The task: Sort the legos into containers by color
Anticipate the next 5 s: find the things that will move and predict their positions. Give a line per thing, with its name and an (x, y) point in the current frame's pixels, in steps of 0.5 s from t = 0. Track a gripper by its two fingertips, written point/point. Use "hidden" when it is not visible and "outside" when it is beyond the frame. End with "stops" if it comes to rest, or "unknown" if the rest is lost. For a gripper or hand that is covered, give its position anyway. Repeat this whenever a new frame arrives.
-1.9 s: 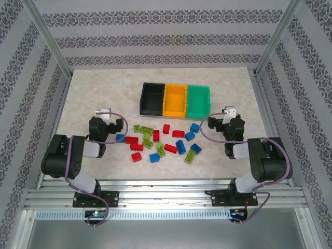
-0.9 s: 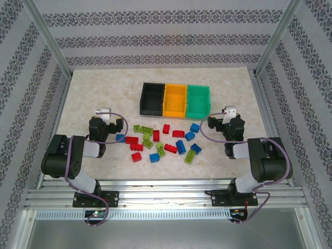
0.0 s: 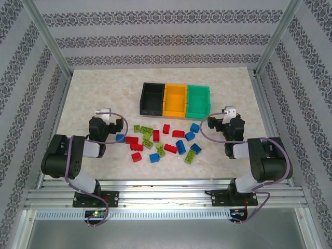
blue lego brick: (196, 149) (196, 149) (196, 149) (196, 149) (196, 149) (197, 149) (199, 143) (202, 137) (198, 113) (200, 103) (202, 103)
robot's left gripper: (101, 116)/(119, 117) (102, 116)/(119, 117) (91, 107)/(110, 106) (105, 114)/(118, 110) (118, 129)/(127, 120) (116, 141)/(127, 132) (111, 140)/(124, 133) stops
robot's right gripper: (212, 114)/(229, 113) (212, 114)/(230, 113) (220, 108)/(239, 110) (206, 118)/(220, 123) (191, 147)/(205, 149) (192, 148)/(204, 148) (192, 147)/(200, 147) (196, 141)/(201, 141) (194, 96)/(203, 98) (189, 121)/(199, 121) (188, 152)/(199, 152)

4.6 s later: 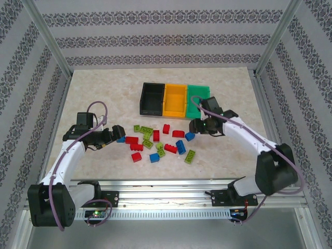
long green lego brick: (190, 157) (190, 155) (190, 154) (190, 154) hidden (176, 100) (176, 100) (176, 100) hidden hidden hidden
long red lego brick: (171, 148) (170, 148) (170, 148) (170, 148) (170, 148) (170, 148) (170, 148) (170, 148) (157, 117) (150, 101) (154, 96)
robot's right gripper: (192, 129)/(202, 129) (188, 156)/(199, 156) (187, 157)/(193, 157) (184, 133)/(188, 133) (170, 99)/(180, 99) (169, 132)/(180, 128) (166, 147)/(173, 142) (170, 149)/(173, 147) (155, 107)/(159, 105) (151, 107)/(159, 105) (176, 138)/(185, 137)

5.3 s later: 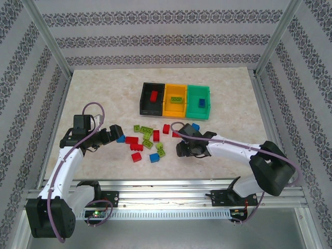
long blue lego brick: (182, 147) hidden hidden hidden hidden (193, 102) stops
blue lego brick: hidden hidden (190, 136) (190, 136) hidden hidden hidden hidden (198, 106) (193, 109) (193, 109)
robot's right gripper: (180, 151)/(190, 150) (175, 148)/(184, 147) (177, 143)/(182, 143) (192, 104)/(196, 105) (192, 110)/(200, 111) (189, 137)/(199, 137) (181, 135)/(191, 135) (182, 133)/(188, 133) (193, 94)/(203, 96) (194, 124)/(204, 125) (187, 128)/(197, 127)

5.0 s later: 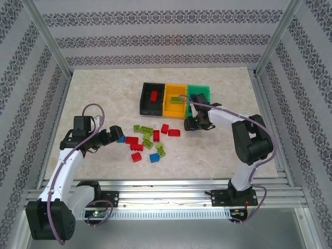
blue lego brick: (193, 126) hidden hidden hidden hidden (197, 96) (197, 96) (197, 96) hidden hidden (197, 96)
robot's right gripper: (187, 128)/(197, 127) (186, 129)/(191, 127) (192, 110)/(196, 110) (187, 111)/(197, 111) (167, 142)/(177, 140) (152, 156)/(161, 152) (148, 159)/(157, 155) (149, 160)/(156, 156) (166, 125)/(173, 124) (187, 101)/(197, 101) (188, 115)/(197, 116)

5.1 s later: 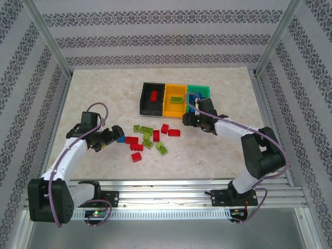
blue lego brick: (120, 139) (120, 139) (120, 139) (121, 139) (122, 136) (136, 126) (153, 114) (170, 102) (184, 102) (196, 104) (196, 104)
long red lego brick: (132, 140) (132, 140) (132, 138) (131, 135) (132, 131) (134, 131) (136, 133) (138, 135) stops
robot's left gripper: (107, 144)/(121, 135) (109, 143)/(124, 136) (114, 144)/(126, 138) (119, 138)/(125, 135) (118, 134)/(124, 131) (121, 147)/(129, 143) (125, 133)/(130, 131) (160, 103)/(165, 102) (187, 98)/(197, 96) (174, 106)/(187, 104) (135, 133)/(148, 130)
robot's right gripper: (185, 119)/(194, 119) (177, 121)/(186, 121) (177, 120)/(186, 120) (177, 120)/(186, 120) (177, 120)/(186, 120) (177, 120)/(186, 120) (177, 120)/(186, 120) (197, 116)/(206, 119) (201, 115)/(209, 118) (189, 132)/(198, 133) (170, 133)/(182, 132)

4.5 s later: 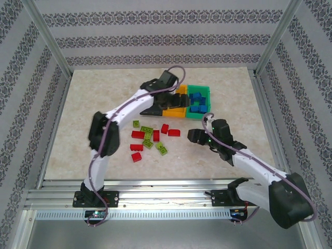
curved red lego brick: (174, 133) hidden hidden hidden hidden hidden hidden (157, 100) (153, 103) (150, 105) (150, 105)
robot's left gripper: (173, 106)/(186, 104) (135, 133)/(147, 130) (116, 142)/(130, 136) (112, 138)/(127, 132) (104, 135)/(118, 128) (106, 142)/(118, 133) (106, 141)/(118, 133) (107, 141)/(119, 133) stops
robot's right gripper: (189, 132)/(198, 133) (170, 133)/(182, 132) (170, 135)/(182, 132) (170, 135)/(181, 132) (169, 136)/(177, 132) (166, 136)/(176, 131) (166, 135)/(171, 132) (160, 111)/(165, 110) (155, 101)/(164, 100) (159, 126)/(169, 124) (153, 128)/(162, 125)

